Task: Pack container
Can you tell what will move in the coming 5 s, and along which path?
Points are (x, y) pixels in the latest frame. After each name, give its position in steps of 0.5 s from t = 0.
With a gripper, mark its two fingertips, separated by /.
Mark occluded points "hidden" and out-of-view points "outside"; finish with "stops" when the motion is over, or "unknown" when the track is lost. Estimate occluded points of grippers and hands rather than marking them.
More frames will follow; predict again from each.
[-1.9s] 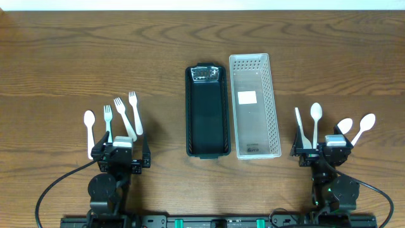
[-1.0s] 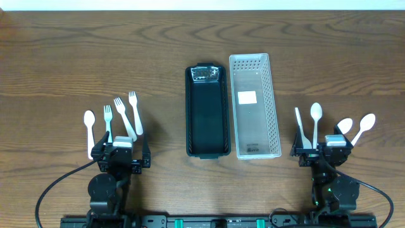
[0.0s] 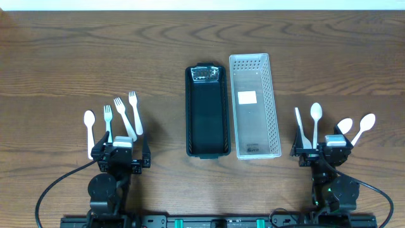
white plastic spoon: (302, 133) (302, 133) (302, 133) (302, 133) (302, 133) (302, 133) (302, 133) (300, 133) (297, 134) (297, 130) (293, 110)
robot's left gripper: (109, 132)/(143, 135) (109, 132)/(143, 135) (106, 127)/(141, 126) (105, 103)/(140, 101) (107, 105)/(141, 104) stops
robot's right gripper: (299, 127)/(334, 126) (303, 124)/(341, 124) (305, 122)/(337, 127) (306, 106)/(342, 113) (300, 110)/(334, 110) (288, 119)/(317, 114) (284, 137)/(308, 133) (290, 135)/(302, 134) (293, 135)/(298, 134) (296, 133)/(296, 133) (301, 99)/(301, 99)

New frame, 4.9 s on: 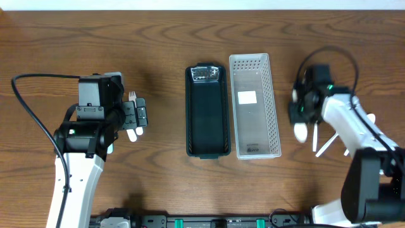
white plastic spoon: (299, 117) (272, 85) (257, 87) (249, 107) stops
white plastic spoon: (316, 126) (316, 126) (316, 126) (316, 126) (316, 126) (316, 126) (316, 126) (314, 125) (304, 87) (257, 85) (240, 103)
robot's right gripper: (298, 118)/(298, 118) (277, 62)/(278, 62) (250, 101)/(251, 101) (254, 73)/(285, 74) (319, 92)/(350, 105) (301, 115)/(328, 125) (307, 120)/(322, 124) (314, 122)/(314, 122) (310, 97)/(310, 97) (249, 75)/(249, 75) (242, 96)/(250, 95)

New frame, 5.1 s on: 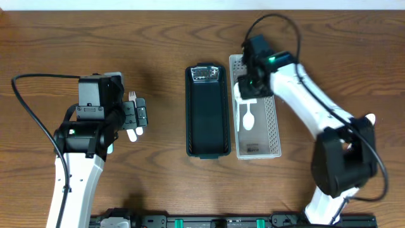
white plastic spoon: hidden (335, 137) (335, 137) (335, 137) (335, 137) (335, 137) (333, 136) (331, 133) (322, 121) (271, 80) (258, 106)
robot's right gripper: (244, 92)/(256, 91) (342, 71)/(371, 93) (326, 115)/(350, 136) (321, 122)/(344, 142) (320, 123)/(343, 142) (321, 123)/(343, 142) (326, 125)/(338, 136) (331, 130)/(333, 131) (323, 123)/(323, 123) (267, 75)/(267, 75) (248, 98)/(262, 97)

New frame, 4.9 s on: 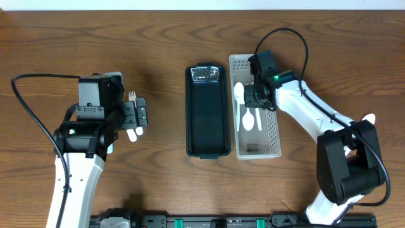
white plastic spoon: (360, 134) (360, 134) (360, 134) (360, 134) (360, 134) (355, 130) (339, 120) (305, 114) (267, 108) (244, 105) (244, 105)
robot's right gripper: (250, 99)/(260, 99) (295, 59)/(313, 64) (350, 108)/(369, 124) (349, 119)/(367, 134) (344, 121)/(362, 135) (352, 126)/(355, 128) (345, 123)/(346, 123) (283, 63)/(283, 63) (244, 96)/(248, 96) (277, 69)/(277, 69) (291, 96)/(291, 96)

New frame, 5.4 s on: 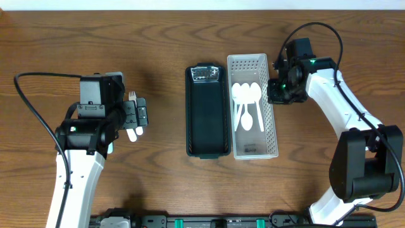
white plastic spoon: (236, 106) (232, 107) (229, 107) stops
white plastic spoon: (258, 106) (254, 106) (251, 106) stops
white plastic spoon: (242, 106) (238, 106) (235, 106) stops
white perforated basket: (252, 106) (248, 107) (245, 107) stops
robot's left gripper: (108, 108)/(142, 107) (108, 108)/(142, 107) (108, 108)/(142, 107) (92, 96)/(129, 91) (124, 96)/(153, 93) (123, 97)/(151, 92) (121, 100)/(148, 94) (122, 102)/(149, 97) (123, 102)/(149, 97) (126, 100)/(147, 96) (129, 101)/(144, 99)
robot's right gripper: (272, 99)/(272, 99) (268, 99)/(268, 99) (265, 99)/(268, 99) (282, 86)/(303, 88) (284, 92)/(305, 95) stops

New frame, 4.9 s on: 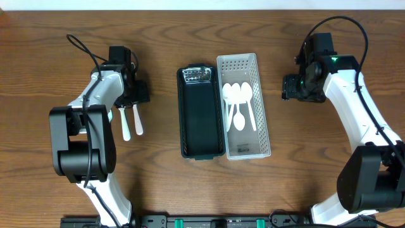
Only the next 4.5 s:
white plastic fork: (135, 113) (137, 113) (137, 113) (152, 105) stops
robot's left gripper: (128, 101)/(144, 98) (132, 102)/(141, 101) (132, 102)/(138, 101) (142, 72)/(144, 72) (135, 73)/(153, 72) (141, 95)/(158, 90) (144, 98)/(158, 90) (141, 103)/(162, 92) (146, 102)/(155, 97) (150, 101)/(151, 100)

